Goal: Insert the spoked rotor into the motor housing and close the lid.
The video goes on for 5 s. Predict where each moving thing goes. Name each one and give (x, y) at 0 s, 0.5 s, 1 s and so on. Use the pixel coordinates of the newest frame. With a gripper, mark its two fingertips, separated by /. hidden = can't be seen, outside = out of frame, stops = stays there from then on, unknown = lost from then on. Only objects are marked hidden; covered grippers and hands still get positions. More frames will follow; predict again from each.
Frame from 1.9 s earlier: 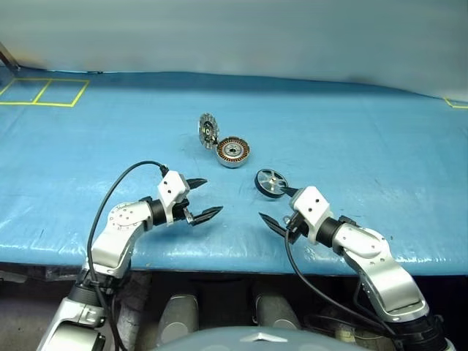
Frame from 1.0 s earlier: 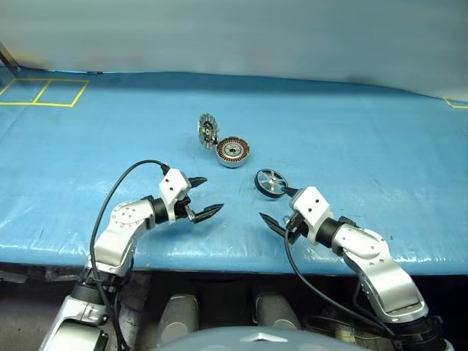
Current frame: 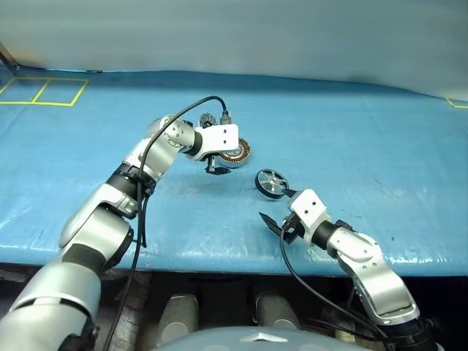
motor housing with copper windings: (233, 152) (233, 153) (232, 154) (231, 152) (230, 152) (230, 152) (231, 155) (230, 163) (221, 177) (213, 190) (211, 196)
round metal motor lid: (208, 131) (208, 136) (205, 147) (207, 140) hidden hidden hidden hidden hidden (195, 161) (197, 160)
left gripper: (229, 146)/(231, 171) (233, 142)/(231, 165) (233, 143)/(232, 165) (230, 138)/(228, 158) (234, 141)/(231, 164) (237, 146)/(232, 171) (238, 150)/(230, 169) (241, 158)/(223, 174) (230, 168)/(211, 185) (219, 179)/(199, 197) (217, 182)/(197, 201)
right gripper: (281, 189)/(259, 212) (290, 208)/(265, 227) (295, 205)/(268, 224) (292, 206)/(265, 223) (288, 209)/(260, 224) (287, 210)/(258, 224) (287, 208)/(259, 223) (286, 208)/(259, 223) (284, 206)/(257, 222) (282, 205)/(255, 221) (280, 204)/(254, 221)

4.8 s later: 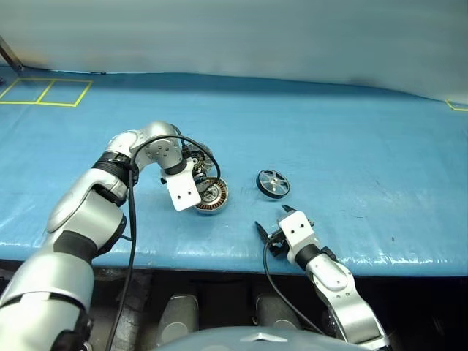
small metal washer: hidden hidden hidden hidden hidden (287, 220) (287, 220) (281, 214) (255, 203) (220, 195) (209, 192)
left gripper: (216, 182)/(196, 201) (218, 183)/(198, 202) (220, 183)/(200, 202) (220, 189)/(210, 214) (215, 202)/(216, 227) (213, 209)/(220, 236) (215, 209)/(220, 236) (213, 204)/(218, 231) (196, 194)/(206, 217) (178, 191)/(192, 210) (180, 195)/(194, 215)
right gripper: (282, 205)/(255, 221) (279, 204)/(253, 222) (276, 203)/(250, 222) (279, 199)/(254, 218) (286, 200)/(262, 218) (291, 206)/(270, 222) (289, 213)/(277, 221) (282, 211)/(276, 215) (256, 198)/(249, 205) (220, 189)/(214, 198) (209, 185)/(205, 194)

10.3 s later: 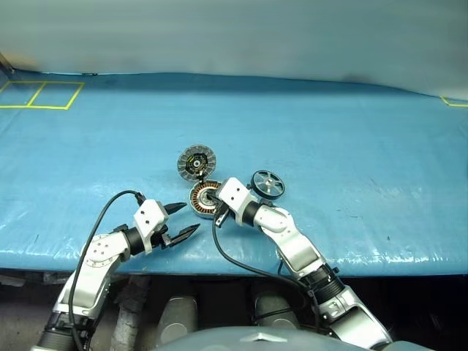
left gripper: (187, 204)/(200, 224) (188, 204)/(201, 223) (184, 202)/(198, 222) (182, 200)/(196, 221) (190, 196)/(204, 217) (202, 191)/(215, 213) (205, 192)/(217, 215) (205, 195)/(217, 218) (204, 197)/(216, 221) (205, 195)/(218, 219) (206, 194)/(219, 217)
right gripper: (210, 191)/(207, 195) (209, 191)/(206, 196) (210, 192)/(207, 196) (212, 183)/(209, 187) (234, 166)/(231, 174) (268, 163)/(264, 179) (278, 171)/(274, 188) (278, 172)/(275, 191) (276, 174)/(274, 195) (273, 178)/(271, 199) (273, 179)/(271, 200)

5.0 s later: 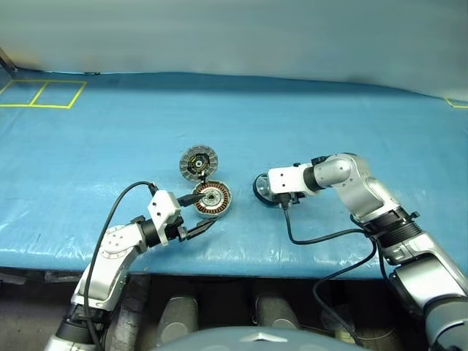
spoked rotor: (270, 190) (236, 191) (222, 190) (216, 190) (215, 191) (211, 195) stops
left gripper: (206, 194)/(219, 217) (179, 200)/(195, 217) (181, 198)/(197, 216) (185, 197)/(200, 215) (187, 198)/(203, 216) (189, 198)/(205, 217) (190, 198)/(205, 217) (189, 197)/(205, 216) (178, 186)/(195, 203) (167, 174)/(186, 189) (148, 150)/(158, 154)
right gripper: (273, 179)/(271, 200) (239, 183)/(236, 203) (226, 182)/(223, 202) (220, 181)/(217, 201) (220, 181)/(217, 202) (218, 178)/(216, 206) (214, 173)/(209, 194) (218, 186)/(216, 190) (217, 189)/(215, 193) (217, 192)/(215, 195) (220, 199)/(219, 202)

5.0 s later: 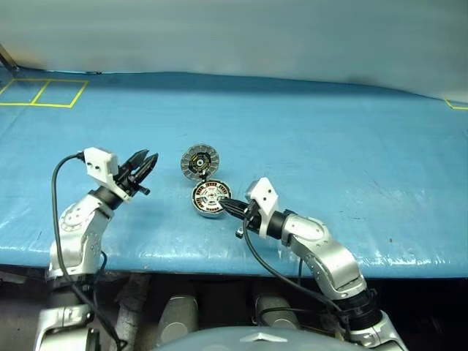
round metal motor lid: (198, 162) (200, 162) (219, 177) (220, 195) (219, 191) (219, 192) (219, 193) (218, 194) (215, 194) (212, 193) (212, 192)
left gripper: (148, 150)/(158, 154) (197, 143)/(201, 147) (231, 165)/(234, 169) (234, 192)/(233, 196) (231, 185)/(230, 189) (197, 211)/(197, 214) (195, 210)/(196, 213) (198, 207)/(199, 210) (196, 208)/(196, 211) (192, 206)/(192, 209) (192, 206)/(192, 209)
right gripper: (220, 199)/(219, 202) (231, 211)/(230, 214) (238, 210)/(236, 213) (251, 205)/(249, 208) (242, 193)/(241, 196) (230, 185)/(227, 191) (226, 180)/(214, 201) (228, 178)/(213, 203) (222, 181)/(209, 203) (219, 181)/(204, 199) (218, 179)/(203, 196)

